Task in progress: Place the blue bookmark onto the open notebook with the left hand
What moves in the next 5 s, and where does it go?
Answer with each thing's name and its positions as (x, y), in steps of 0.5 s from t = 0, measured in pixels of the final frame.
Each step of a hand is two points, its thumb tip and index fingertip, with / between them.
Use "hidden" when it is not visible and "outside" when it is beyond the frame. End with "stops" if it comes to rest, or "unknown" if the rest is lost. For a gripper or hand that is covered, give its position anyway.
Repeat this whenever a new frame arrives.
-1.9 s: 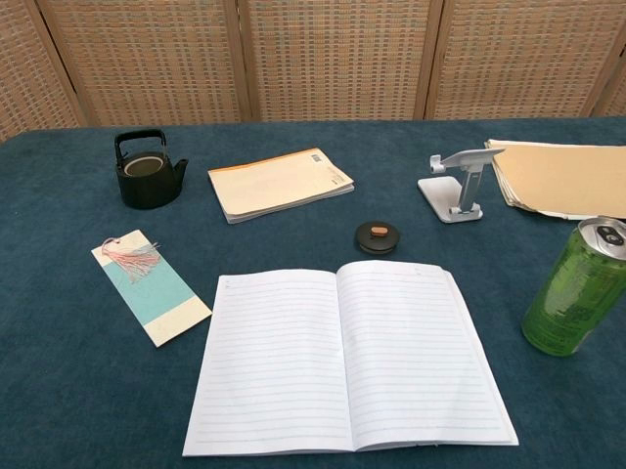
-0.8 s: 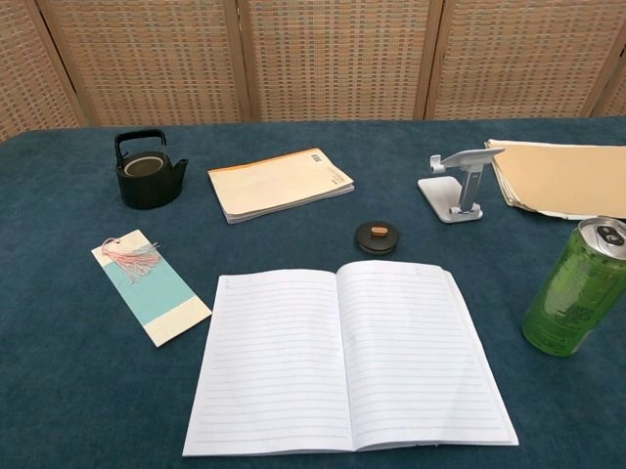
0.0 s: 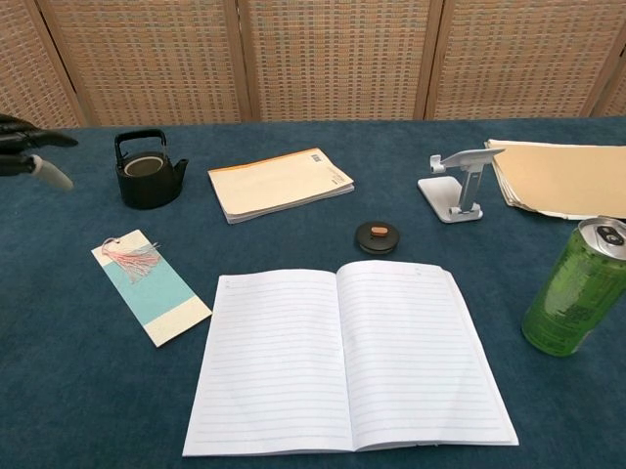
blue bookmark with pink tassel: (150, 286) (150, 286) (150, 286) (150, 286) (150, 286) (150, 286) (149, 287) (148, 286) (156, 277) (190, 270) (252, 301)
left robot hand: (0, 239)/(71, 188) (39, 273)/(112, 225) (85, 284)/(155, 243) (103, 297)/(169, 259) (114, 303)/(178, 268) (116, 306)/(178, 271) (118, 306)/(178, 273) (120, 304)/(178, 273) (128, 293)/(186, 263) (161, 279)/(220, 251) (219, 297)/(283, 275)

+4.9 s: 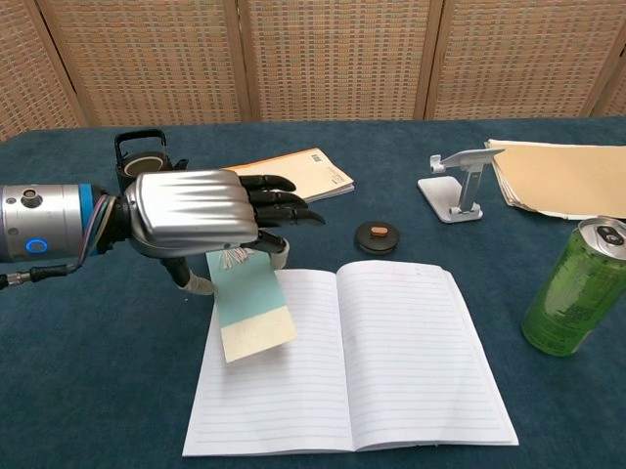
blue bookmark with pink tassel: (246, 293) (276, 334) (282, 353) (288, 368) (288, 361) (289, 357) (289, 357) (290, 357) (294, 359) (298, 361) (304, 355)
left robot hand: (213, 290)/(277, 268) (241, 322)/(309, 306) (248, 338)/(319, 326) (254, 350)/(326, 343) (252, 345)/(354, 328) (248, 319)/(347, 305) (231, 310)/(305, 316) (212, 320)/(272, 345) (224, 329)/(279, 353) (229, 331)/(283, 356) (236, 323)/(288, 350)

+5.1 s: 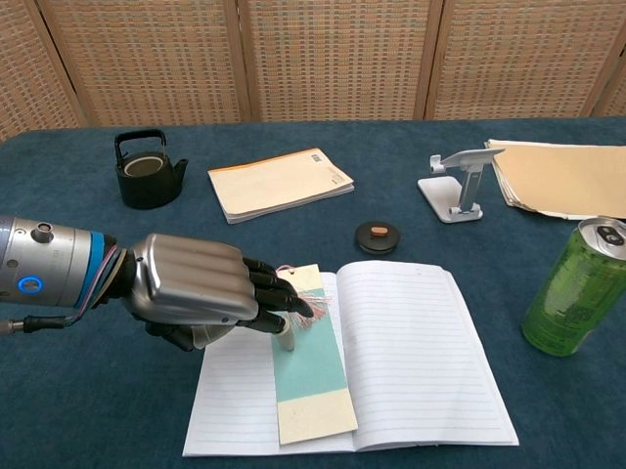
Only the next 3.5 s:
left robot hand: (238, 321)/(290, 349) (236, 331)/(289, 358) (235, 333)/(289, 360) (236, 328)/(290, 353) (240, 330)/(294, 354) (243, 331)/(296, 356) (249, 292)/(318, 309) (178, 205)/(259, 112)

